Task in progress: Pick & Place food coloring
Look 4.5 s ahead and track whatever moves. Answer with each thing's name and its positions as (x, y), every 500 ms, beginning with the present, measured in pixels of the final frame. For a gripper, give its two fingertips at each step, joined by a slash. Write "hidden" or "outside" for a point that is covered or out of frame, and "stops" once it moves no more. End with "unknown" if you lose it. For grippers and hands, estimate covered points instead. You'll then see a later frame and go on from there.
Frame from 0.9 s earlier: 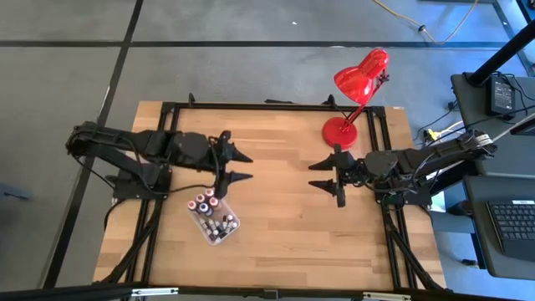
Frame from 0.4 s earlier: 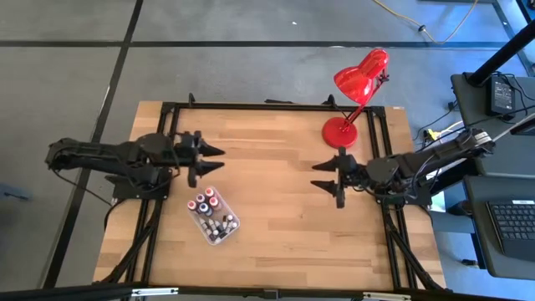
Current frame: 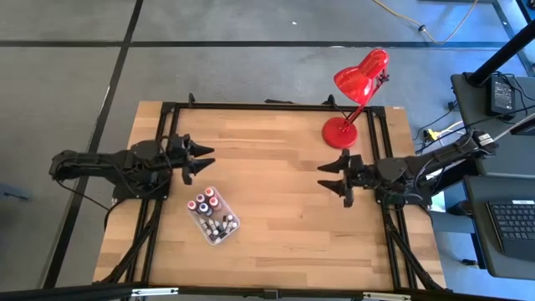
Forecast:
robot's right gripper: (317, 181)/(317, 169) (328, 168)/(329, 156) (335, 166)/(335, 154) (334, 170)/(334, 159) (338, 165)/(340, 154) stops

